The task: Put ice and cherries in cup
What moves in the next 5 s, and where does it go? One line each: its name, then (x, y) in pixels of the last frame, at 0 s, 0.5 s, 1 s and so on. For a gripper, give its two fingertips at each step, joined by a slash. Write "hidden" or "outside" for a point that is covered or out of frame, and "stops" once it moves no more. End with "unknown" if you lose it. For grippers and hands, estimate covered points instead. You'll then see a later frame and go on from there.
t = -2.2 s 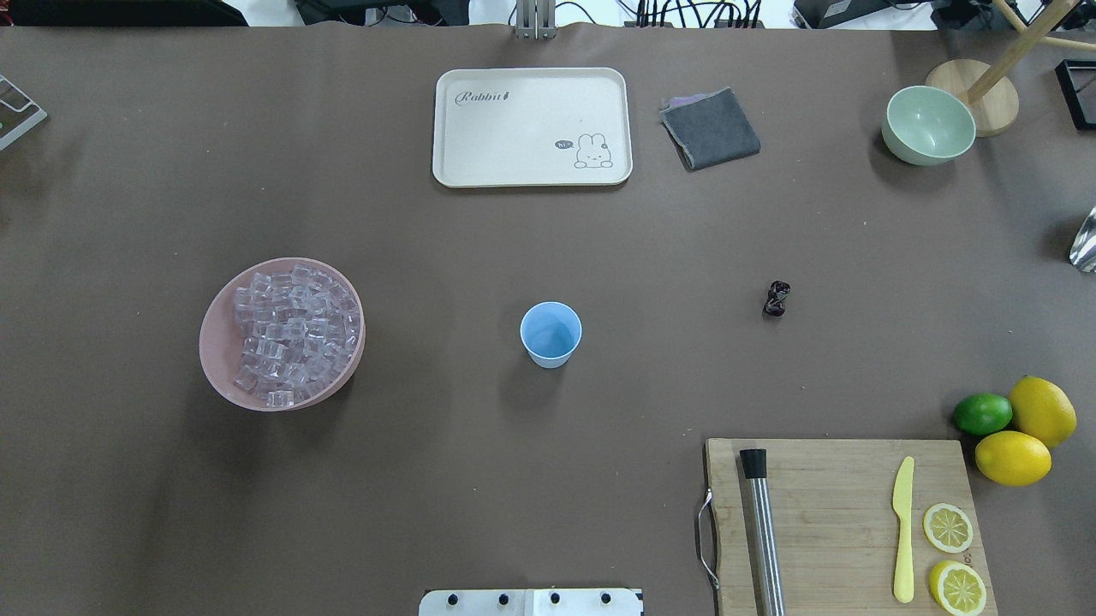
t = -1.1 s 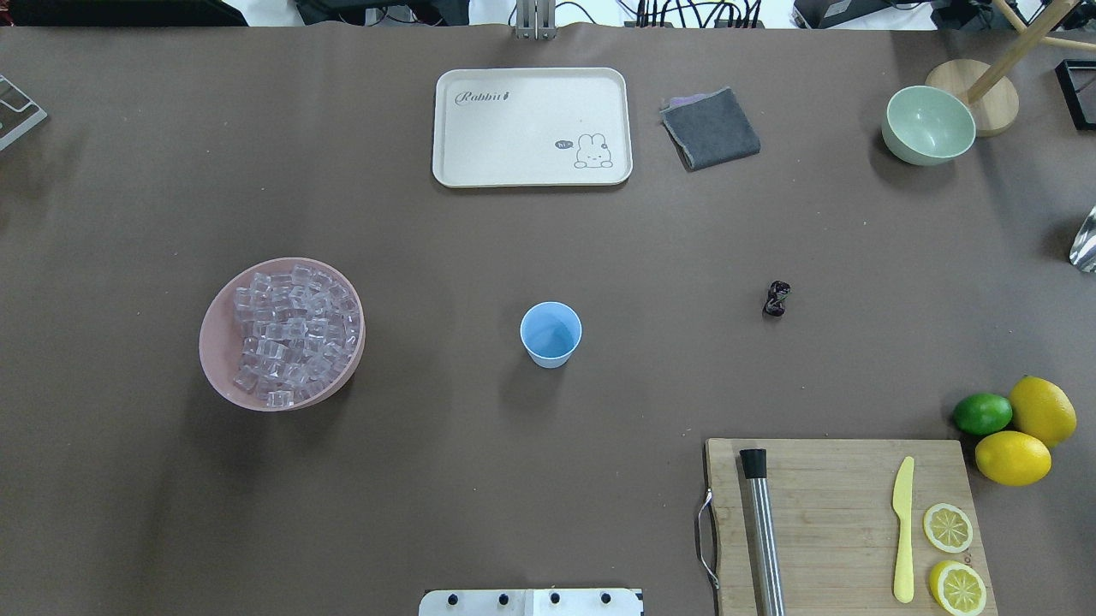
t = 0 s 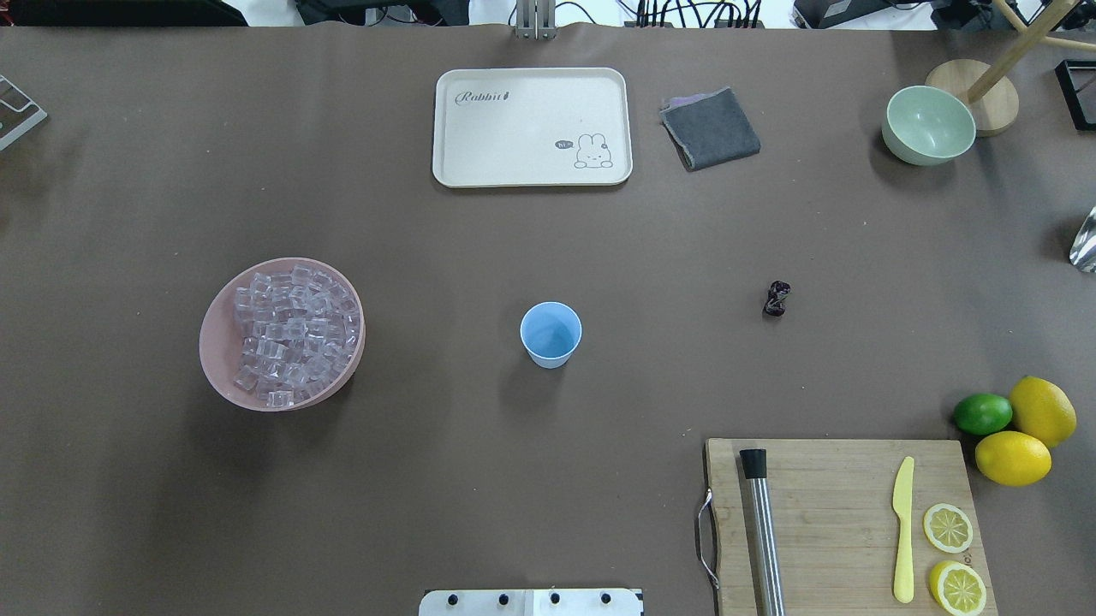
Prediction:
robot's left gripper: outside outside outside outside outside/(21, 229) (111, 255)/(169, 279) (211, 310)/(271, 333) (240, 358)/(300, 370) (261, 377)/(310, 384) (266, 380)/(302, 387) (267, 380)/(302, 389)

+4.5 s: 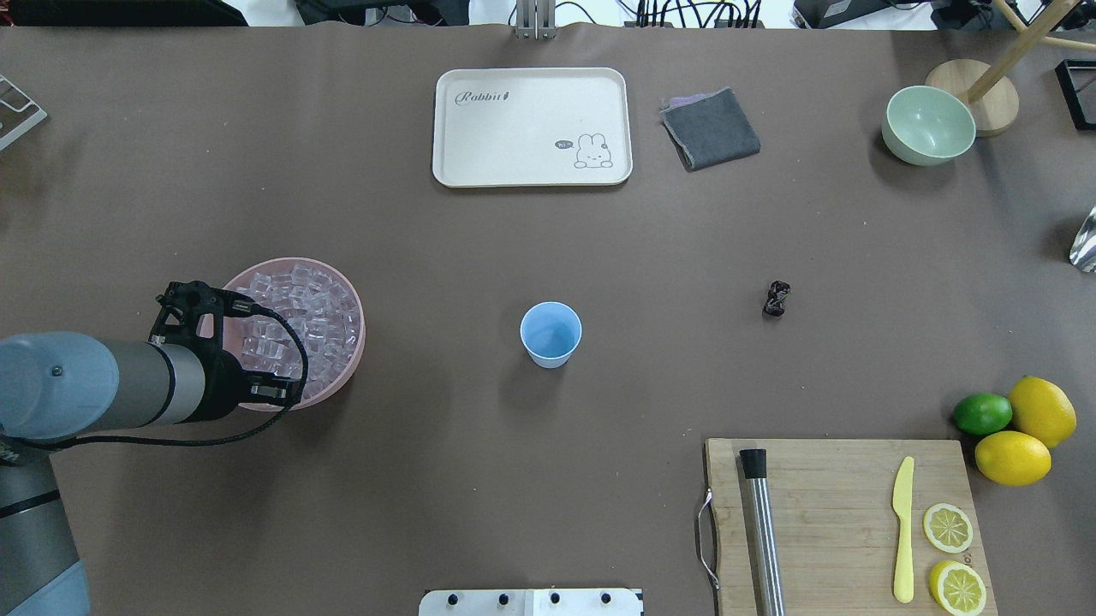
clear ice cube: hidden hidden (286, 399) (289, 405) (291, 394) (332, 356) (425, 314) (481, 317) (537, 321) (548, 332) (547, 336)
robot's left gripper: (266, 380)/(302, 387) (268, 381)/(303, 390) (273, 387)/(304, 396) (278, 395)/(299, 401) (282, 390)/(298, 394) (314, 347)/(330, 351) (427, 313)/(443, 312) (505, 314)/(522, 311) (528, 320)/(544, 317) (524, 323)/(560, 315) (496, 333)/(551, 324)

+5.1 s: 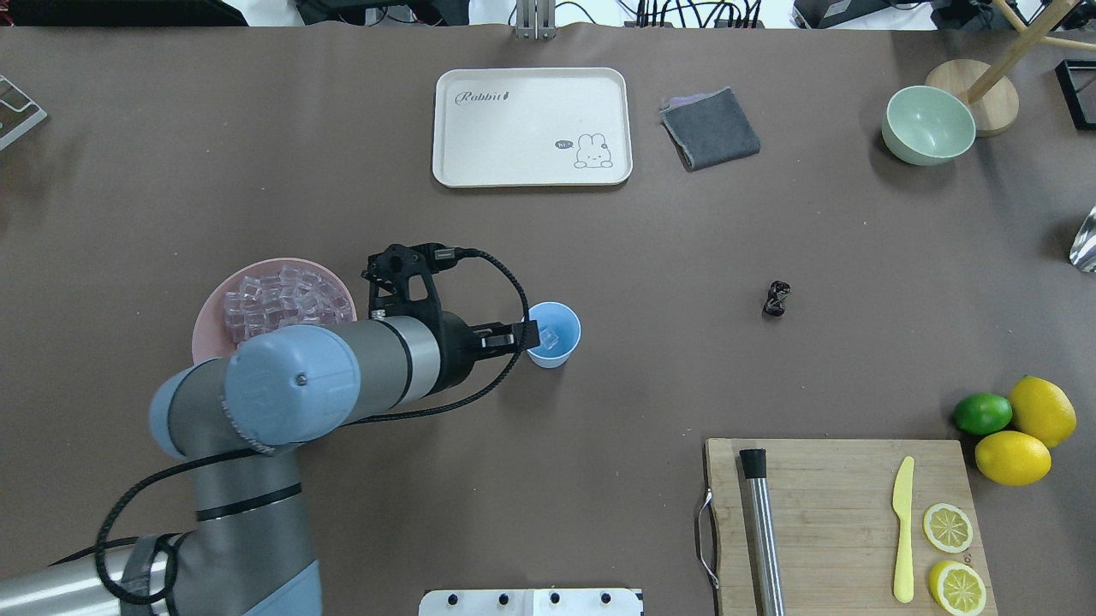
robot's left gripper: (480, 337)/(535, 330) (355, 337)/(412, 340) (245, 321)/(300, 343) (224, 326)/(277, 353) (226, 329)/(277, 358) (235, 341)/(284, 371) (241, 352)/(291, 383) (257, 352)/(306, 382) (267, 353)/(308, 378) (279, 360)/(300, 373) (280, 359)/(299, 371)

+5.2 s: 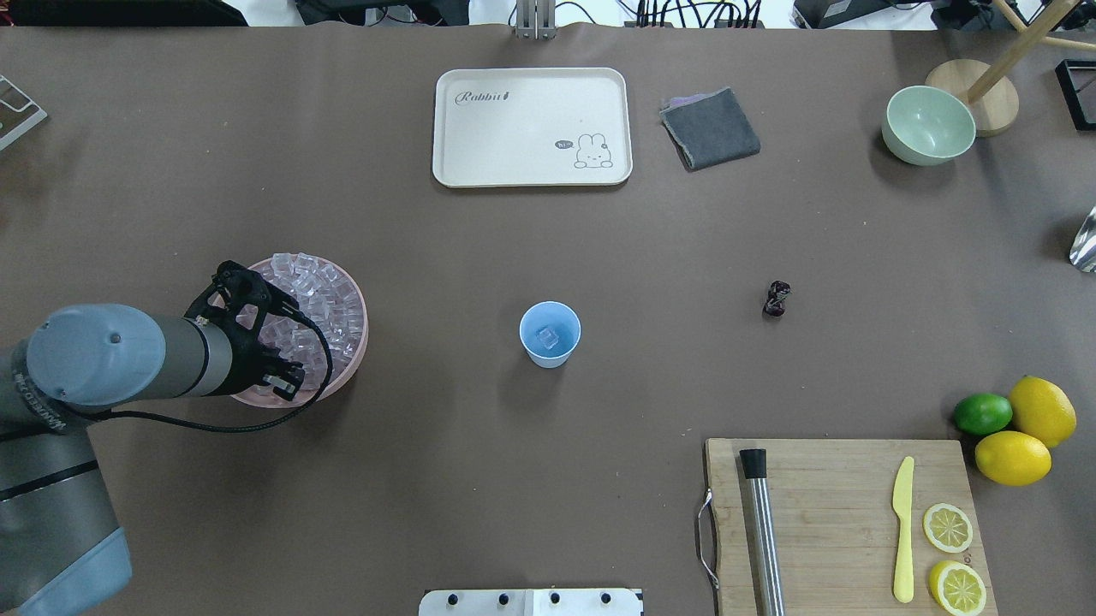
clear ice cube: (293, 382) (290, 375) (330, 351) (419, 322) (509, 306) (559, 313) (560, 326) (547, 331) stops
robot's left gripper: (280, 357)/(298, 369) (279, 353)/(298, 366) (304, 337)/(325, 347) (418, 311)/(441, 313) (488, 307)/(511, 305) (529, 317)/(552, 314) (546, 324)/(569, 321) (538, 323)/(573, 318) (514, 324)/(558, 321) (435, 289)/(475, 291) (355, 244)/(393, 254)

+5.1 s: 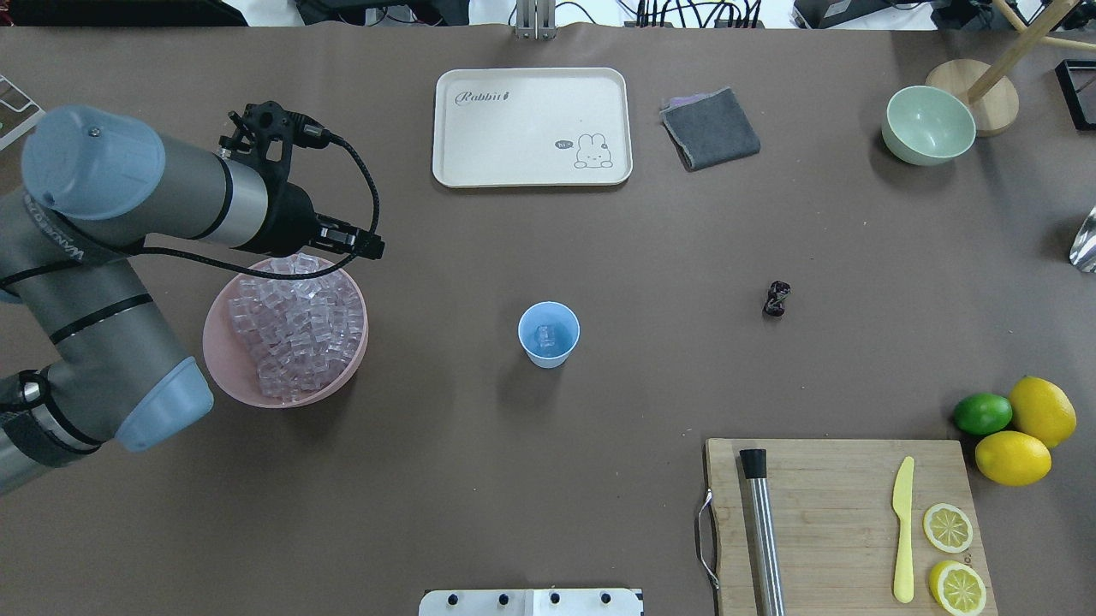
robot's left gripper: (342, 239)/(378, 250) (246, 225)/(278, 238) (242, 232)/(275, 243) (264, 246)/(298, 257) (263, 250)/(297, 261) (270, 256)/(298, 265) (269, 258)/(304, 269) (268, 284)/(311, 300) (288, 327)/(330, 342) (305, 351)/(346, 366) (307, 363)/(348, 377)

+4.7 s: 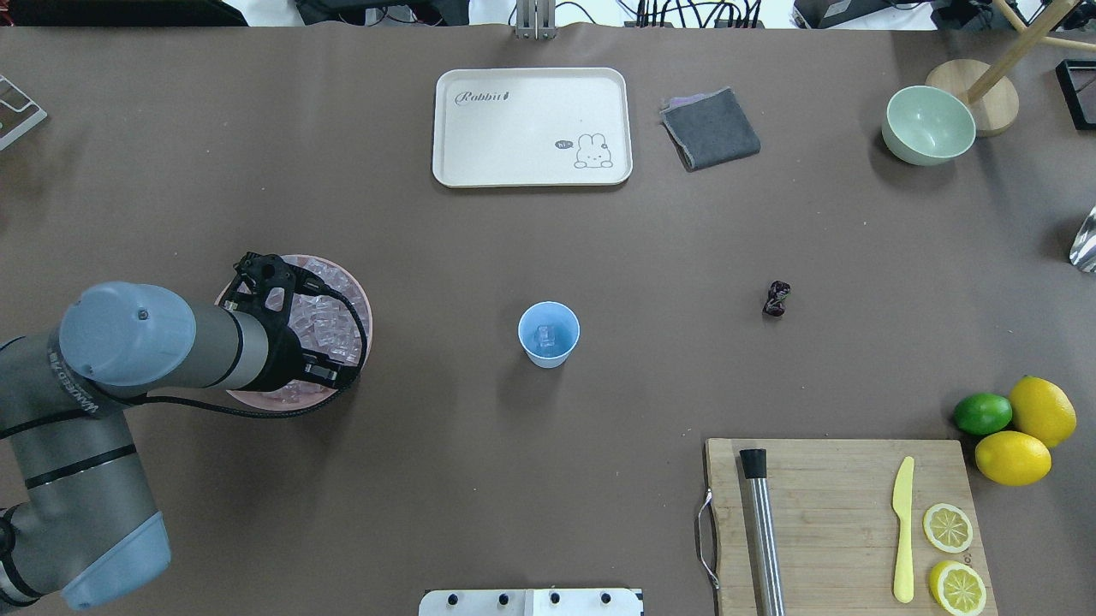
robot's left gripper: (310, 359)/(350, 373) (305, 362)/(344, 375) (278, 351)/(314, 367) (250, 355)/(286, 371) (249, 359)/(285, 376) (251, 362)/(286, 378) (261, 368)/(287, 380) (275, 373)/(277, 374) (272, 364)/(281, 367) (259, 350)/(294, 366) (272, 337)/(307, 352)

